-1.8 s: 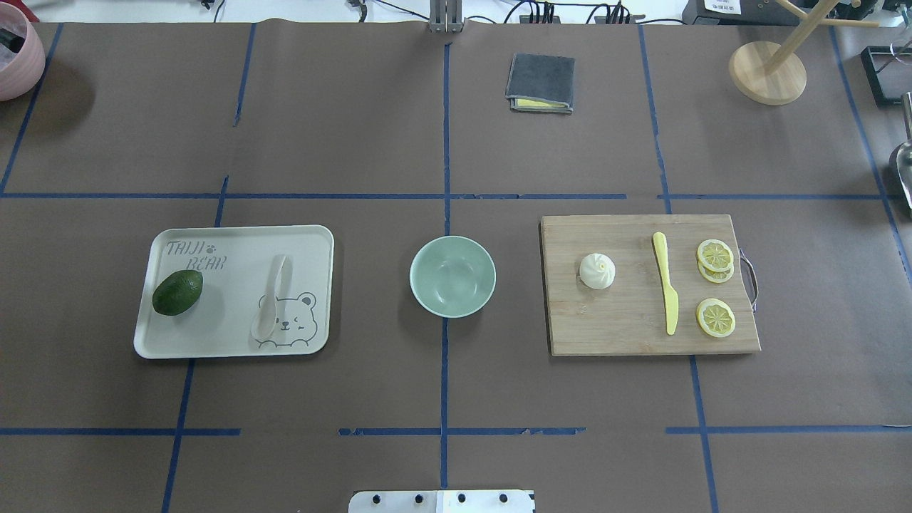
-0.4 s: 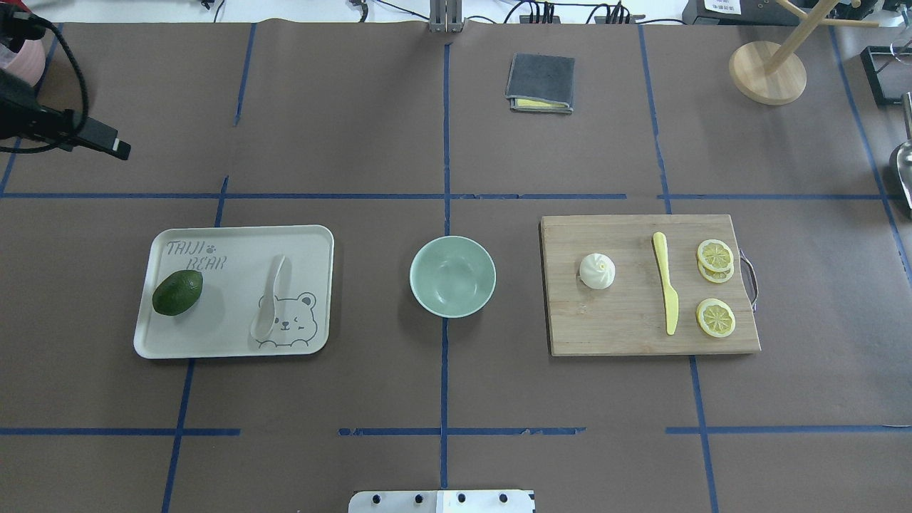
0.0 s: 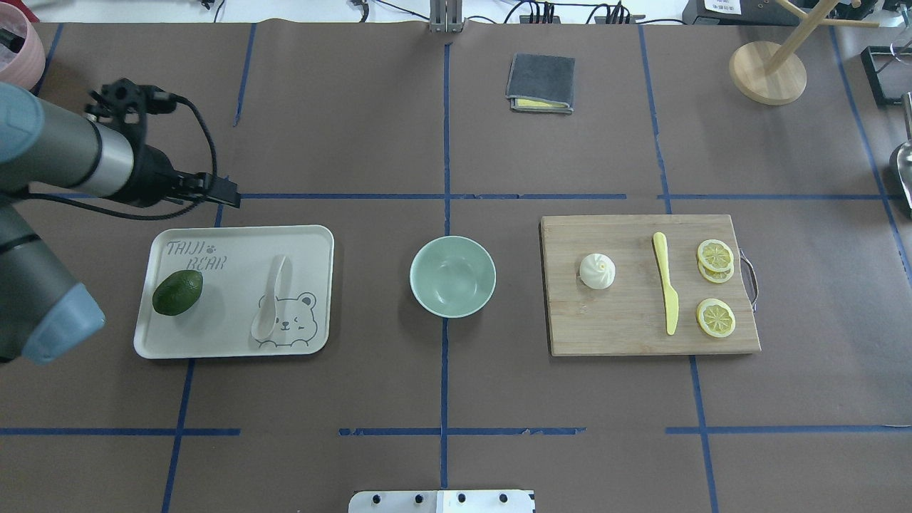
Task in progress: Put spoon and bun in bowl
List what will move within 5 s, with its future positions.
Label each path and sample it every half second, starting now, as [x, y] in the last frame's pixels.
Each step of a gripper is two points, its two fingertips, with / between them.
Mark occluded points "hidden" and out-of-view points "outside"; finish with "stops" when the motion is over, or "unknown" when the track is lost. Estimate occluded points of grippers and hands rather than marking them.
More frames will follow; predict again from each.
white soup spoon: [269, 301] [269, 301] [269, 301] [269, 301] [269, 301] [269, 301] [269, 301] [268, 299] [273, 290] [308, 270] [364, 255]
robot's left gripper: [178, 194]/[230, 198] [242, 239]/[291, 241] [256, 256]/[300, 257] [257, 265]/[294, 267] [260, 269]/[293, 271] [262, 275]/[290, 277] [266, 280]/[286, 281] [267, 281]/[276, 281] [275, 264]/[285, 264] [322, 241]/[332, 238] [359, 230]/[368, 226]
robot's right gripper: outside outside [903, 138]/outside [881, 138]/outside [873, 138]/outside [825, 146]/[879, 152] [771, 146]/[826, 154] [692, 153]/[748, 162] [597, 198]/[652, 205] [569, 236]/[623, 241] [572, 252]/[624, 256]

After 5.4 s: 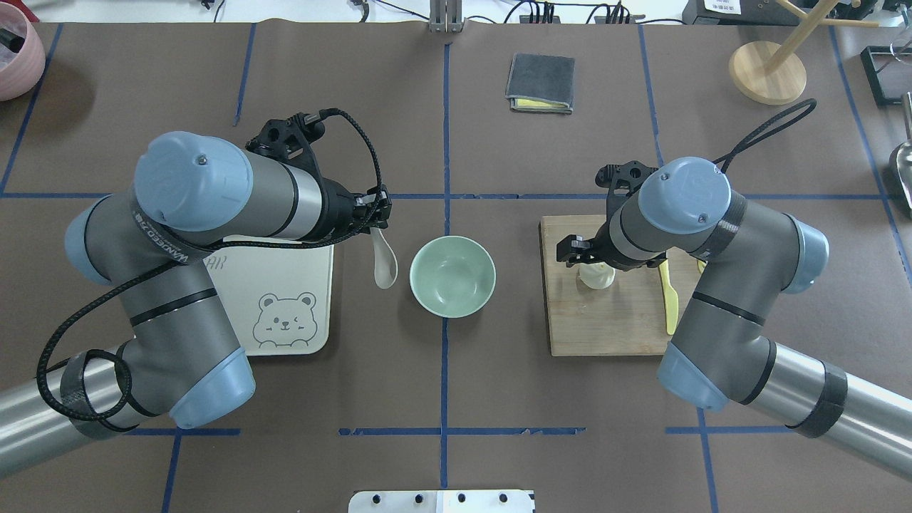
white soup spoon: [382, 251] [410, 251] [437, 252] [450, 254] [451, 258] stops
white steamed bun: [597, 271] [597, 267] [597, 264] [597, 258] [590, 250] [566, 243] [521, 244] [473, 263] [457, 265] stops
robot's left gripper: [373, 226]/[383, 222] [397, 225]/[406, 220] [428, 230]/[436, 225] [437, 232]/[445, 227] [429, 236]/[453, 222] [386, 223]/[435, 202] [309, 169]/[363, 161] [191, 101]/[251, 108] [60, 73]/[127, 93] outside/[17, 102] outside
robot's right gripper: [571, 261]/[622, 264] [580, 271]/[606, 272] [587, 266]/[595, 266] [591, 252]/[599, 253] [589, 247]/[595, 247] [555, 233]/[561, 234] [494, 246]/[501, 247] [455, 258]/[461, 258] [445, 256]/[458, 256] [420, 252]/[476, 254] [418, 252]/[475, 254]

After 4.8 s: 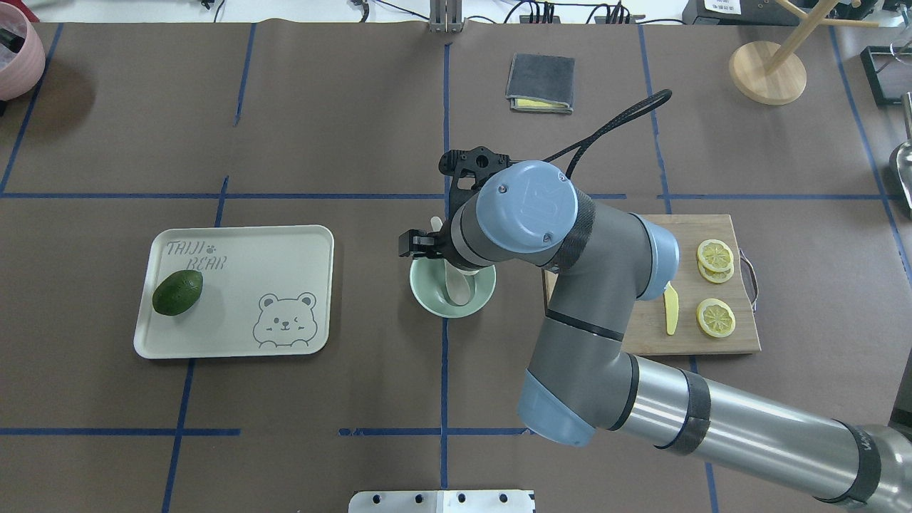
white steamed bun: [463, 262] [460, 267] [443, 295] stops
robot's right gripper: [418, 252]/[475, 254] [418, 252]/[474, 254] [432, 238]/[489, 241] [534, 197]/[594, 195] [691, 149]/[751, 140] [857, 148]/outside outside outside outside outside outside

